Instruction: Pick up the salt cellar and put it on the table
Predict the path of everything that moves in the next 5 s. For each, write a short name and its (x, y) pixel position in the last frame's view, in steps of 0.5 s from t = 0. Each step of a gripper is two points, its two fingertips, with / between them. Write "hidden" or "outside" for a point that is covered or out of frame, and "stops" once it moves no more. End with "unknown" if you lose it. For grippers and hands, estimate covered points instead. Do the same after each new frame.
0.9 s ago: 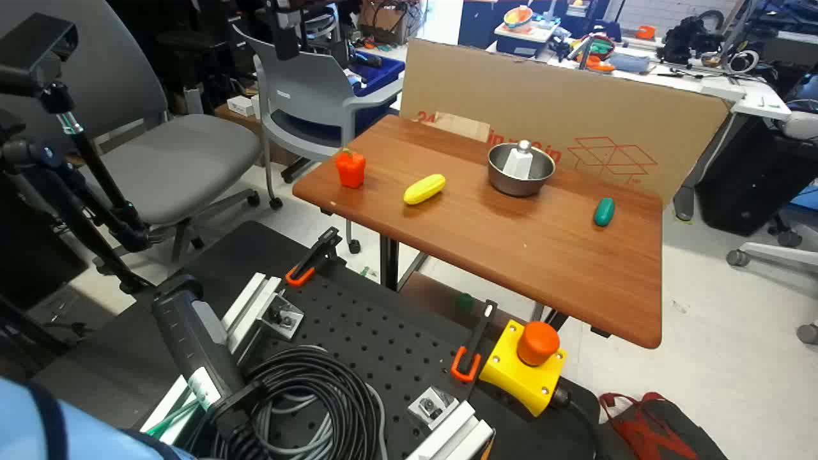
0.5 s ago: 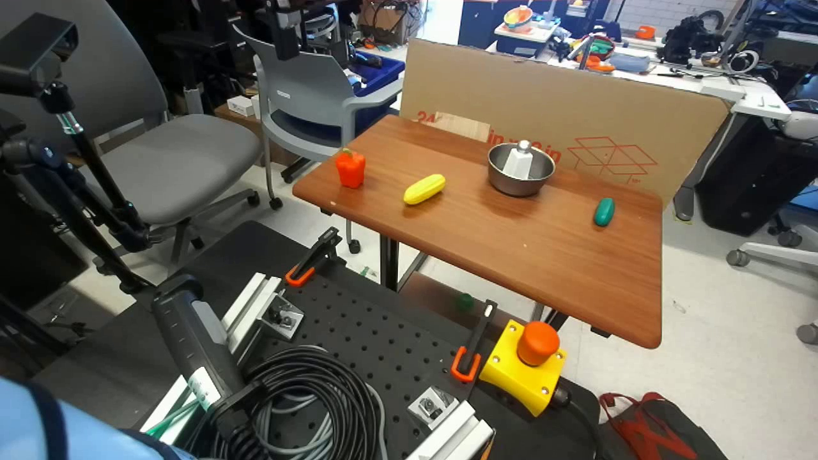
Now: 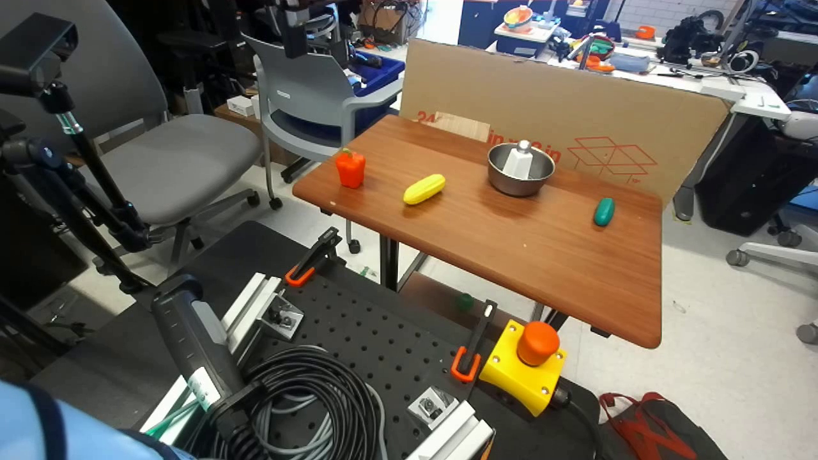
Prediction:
white salt cellar with silver cap: (518, 161) (518, 161) (518, 161) (518, 161) (518, 161) (518, 161) (518, 161) (518, 160) (519, 146) (512, 113) (511, 101)
black two-finger gripper: (286, 34)/(297, 56) outside (458, 32)/(510, 60) (507, 66)/(551, 97) (520, 100)/(551, 132) (520, 114)/(547, 142) (520, 128)/(543, 153) (520, 141)/(539, 161) (523, 126)/(536, 139) (515, 90)/(528, 100) (514, 74)/(531, 84)

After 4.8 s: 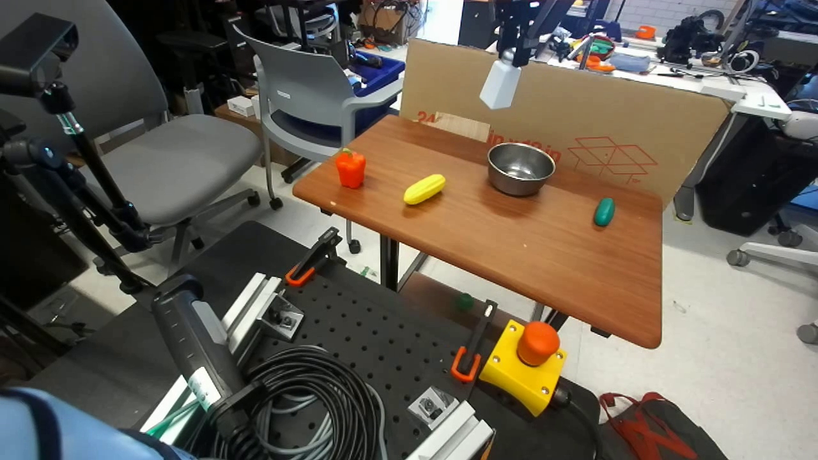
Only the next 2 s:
white salt cellar with silver cap: (501, 82) (527, 130) (544, 193) (559, 256) (565, 261)
black two-finger gripper: (504, 55)/(519, 65) (529, 102)/(550, 112) (545, 167)/(566, 177) (558, 231)/(578, 243) (557, 231)/(585, 247)

